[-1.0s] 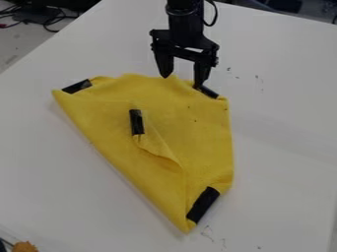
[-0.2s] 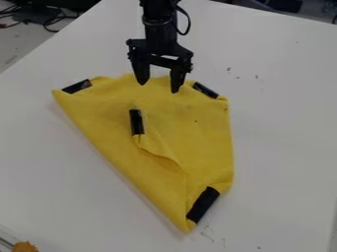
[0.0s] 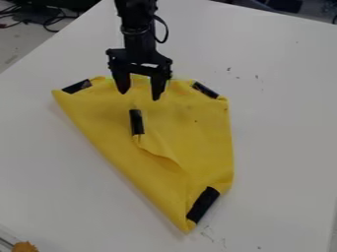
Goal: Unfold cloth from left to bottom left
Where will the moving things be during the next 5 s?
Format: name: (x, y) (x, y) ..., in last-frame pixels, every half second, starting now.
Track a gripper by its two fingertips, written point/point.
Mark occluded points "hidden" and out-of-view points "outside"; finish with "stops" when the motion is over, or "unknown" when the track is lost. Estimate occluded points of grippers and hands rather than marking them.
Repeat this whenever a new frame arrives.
black robot gripper: (123, 94)/(155, 100) (106, 113)/(141, 117) (113, 115)/(149, 119) (121, 120)/(141, 122) (126, 122)/(137, 123) (128, 119)/(137, 120) (131, 117)/(136, 117) (122, 121)/(142, 122) (114, 126)/(148, 127) (123, 128)/(137, 129) (125, 123)/(131, 124)

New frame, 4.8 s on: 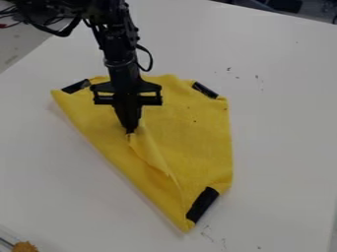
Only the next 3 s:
yellow cloth with black tape: (158, 136) (155, 136) (145, 139) (135, 142) (124, 144) (121, 145) (118, 146)
black robot gripper: (127, 128)/(133, 129) (117, 122)/(123, 122) (84, 140)/(90, 139) (51, 157)/(58, 157) (18, 175)/(25, 174) (10, 177)/(22, 176) (5, 178)/(19, 177)

